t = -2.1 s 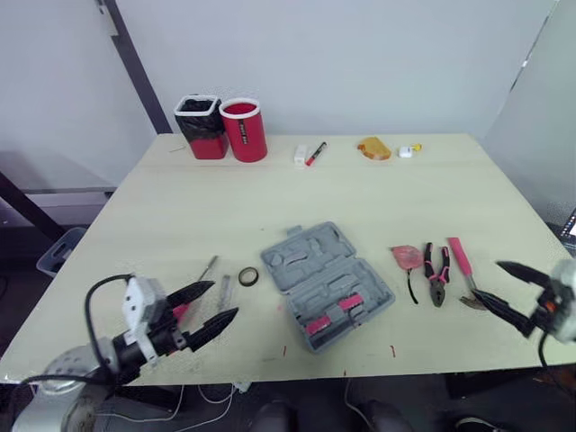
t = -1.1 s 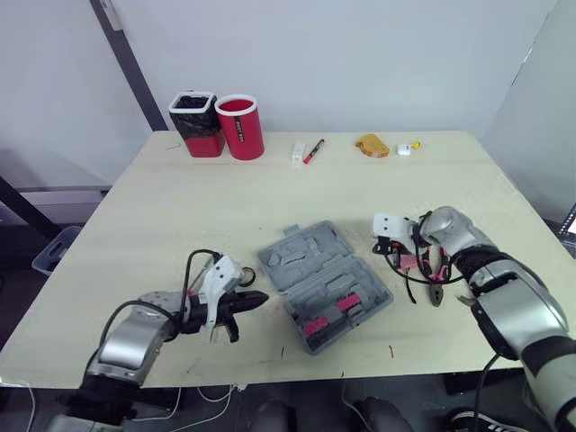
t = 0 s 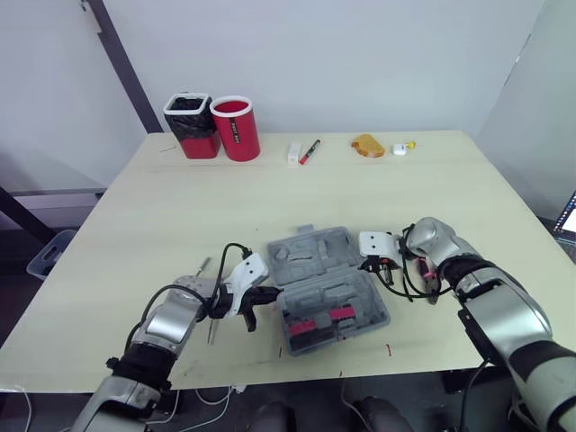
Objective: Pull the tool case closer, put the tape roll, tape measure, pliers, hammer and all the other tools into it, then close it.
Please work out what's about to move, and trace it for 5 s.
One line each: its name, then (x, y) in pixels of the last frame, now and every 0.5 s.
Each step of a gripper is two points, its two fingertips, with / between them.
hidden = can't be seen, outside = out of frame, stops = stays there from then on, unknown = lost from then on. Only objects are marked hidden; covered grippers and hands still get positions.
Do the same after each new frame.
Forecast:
gray tool case: (328, 290) (335, 293) (345, 301) (344, 301) (343, 305) (341, 309) (341, 319) (340, 333) (340, 339) stops
left gripper: (273, 287)/(284, 290) (284, 282)/(293, 285) (295, 285)/(303, 289) (294, 286)/(302, 291) (292, 290)/(300, 294) (291, 295)/(299, 298) (289, 305)/(296, 308) (285, 318)/(292, 321) (283, 325)/(290, 329) (280, 329)/(287, 334) (276, 333)/(284, 338)
right gripper: (364, 264)/(358, 268) (378, 277)/(372, 281) (391, 291)/(384, 294) (389, 291)/(383, 294) (388, 293)/(381, 297) (387, 298)/(381, 301) (388, 307)/(381, 310) (389, 319)/(383, 322) (389, 323)/(383, 327) (394, 322)/(389, 326) (401, 320)/(396, 323)

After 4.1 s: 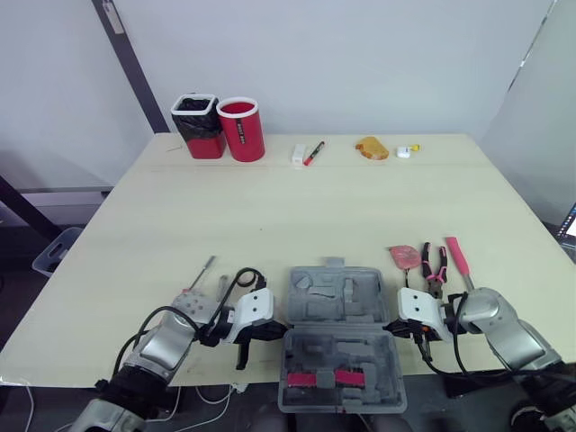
black tape roll: (249, 275) (249, 275) (249, 275) (249, 275) (249, 275) (249, 275) (249, 275) (249, 275) (251, 274) (255, 271) (291, 253)
left gripper: (283, 327)/(290, 330) (279, 330)/(287, 335) (263, 328)/(274, 336) (199, 314)/(220, 332) (160, 324)/(189, 341) (204, 272)/(226, 303) (217, 276)/(232, 297) (231, 279)/(239, 291) (242, 277)/(247, 285) (252, 271)/(255, 277) (287, 254)/(292, 263)
right gripper: (389, 324)/(383, 328) (396, 322)/(390, 325) (412, 314)/(405, 321) (470, 294)/(453, 319) (519, 303)/(494, 328) (448, 260)/(431, 296) (423, 261)/(410, 302) (397, 262)/(390, 308) (391, 265)/(384, 312) (397, 268)/(388, 314) (421, 276)/(410, 322)

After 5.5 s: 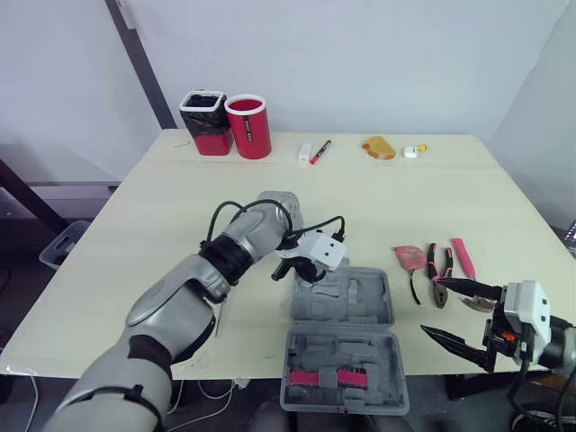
black tape roll: (315, 273) (307, 277) stops
left gripper: (311, 273)/(314, 282) (302, 279)/(305, 287) (304, 282)/(307, 291) (312, 275)/(310, 286) (316, 264)/(316, 277) (317, 263)/(320, 277) (314, 268)/(318, 283) (296, 259)/(303, 270) (244, 263)/(262, 272) (192, 311)/(223, 324) (217, 292)/(241, 316)
right gripper: (432, 280)/(420, 326) (434, 282)/(419, 328) (433, 281)/(419, 327) (432, 281)/(418, 326) (429, 280)/(414, 325) (425, 280)/(410, 323) (424, 284)/(410, 327) (421, 273)/(402, 312) (438, 270)/(413, 300) (488, 306)/(462, 333) (484, 291)/(454, 312)

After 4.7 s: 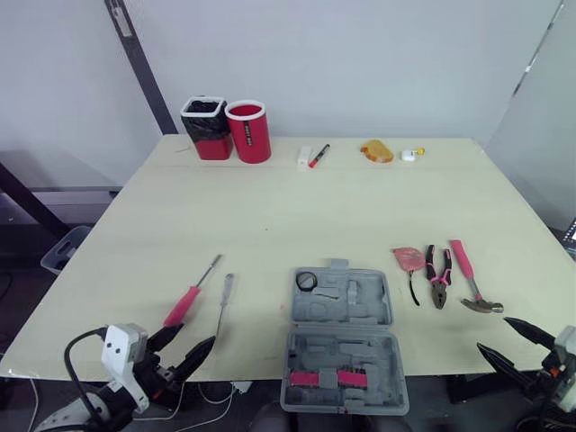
pink tape measure: (408, 257) (408, 257) (408, 257) (408, 257) (408, 263) (408, 268) (411, 284) (417, 314) (419, 327) stops
left gripper: (184, 323)/(216, 336) (239, 272)/(257, 303) (262, 262)/(273, 303) (267, 265)/(273, 310) (267, 267)/(273, 313) (267, 269)/(273, 316) (268, 274)/(272, 321) (268, 281)/(272, 328) (262, 284)/(267, 331) (253, 292)/(255, 341) (252, 294)/(252, 345)
right gripper: (503, 318)/(477, 343) (471, 273)/(439, 292) (438, 274)/(415, 281) (412, 269)/(399, 275) (414, 275)/(404, 280) (416, 282)/(410, 284) (420, 300)/(416, 302) (427, 337)/(422, 339) (438, 348)/(423, 360) (430, 319)/(431, 355) (418, 306)/(431, 350)

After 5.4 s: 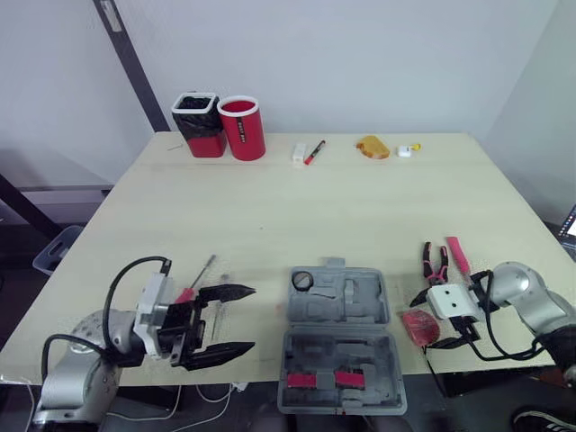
pink tape measure: (419, 327) (419, 325) (390, 292) (372, 282) (365, 285) stops
left gripper: (256, 291)/(256, 343) (263, 285)/(264, 337) (258, 278)/(262, 325) (250, 277)/(258, 321) (246, 279)/(255, 323) (246, 281)/(254, 325) (248, 282)/(256, 326) (251, 279)/(258, 323) (253, 276)/(261, 318) (246, 278)/(257, 316) (203, 299)/(227, 321)
right gripper: (409, 306)/(426, 347) (410, 310)/(423, 342) (386, 277)/(393, 309) (370, 268)/(375, 297) (365, 271)/(368, 298) (364, 269)/(366, 297) (363, 262)/(360, 286) (360, 261)/(355, 278) (361, 268)/(357, 282) (376, 279)/(370, 294) (432, 299)/(414, 317)

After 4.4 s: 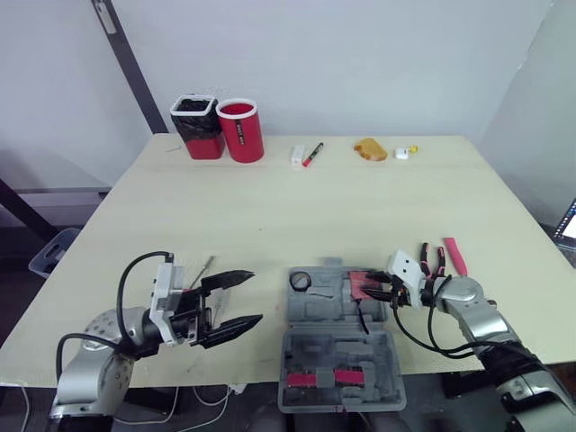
pink and black pliers: (436, 274) (436, 274) (436, 274) (436, 274) (436, 274) (433, 273) (432, 271) (414, 271) (362, 272) (333, 299) (328, 302)
left gripper: (255, 274)/(263, 315) (212, 295)/(233, 320) (174, 314)/(206, 325) (179, 312)/(208, 327) (247, 272)/(259, 312) (264, 271)/(272, 317) (266, 266)/(275, 312) (253, 266)/(261, 311) (216, 280)/(218, 326) (229, 268)/(233, 315) (227, 271)/(229, 320)
right gripper: (364, 275)/(361, 289) (421, 295)/(405, 312) (475, 312)/(448, 331) (495, 306)/(463, 320) (440, 277)/(412, 280) (435, 279)/(418, 282) (438, 282)/(428, 284) (426, 278)/(418, 285) (383, 266)/(383, 284) (352, 290)/(351, 304) (348, 294)/(347, 308)

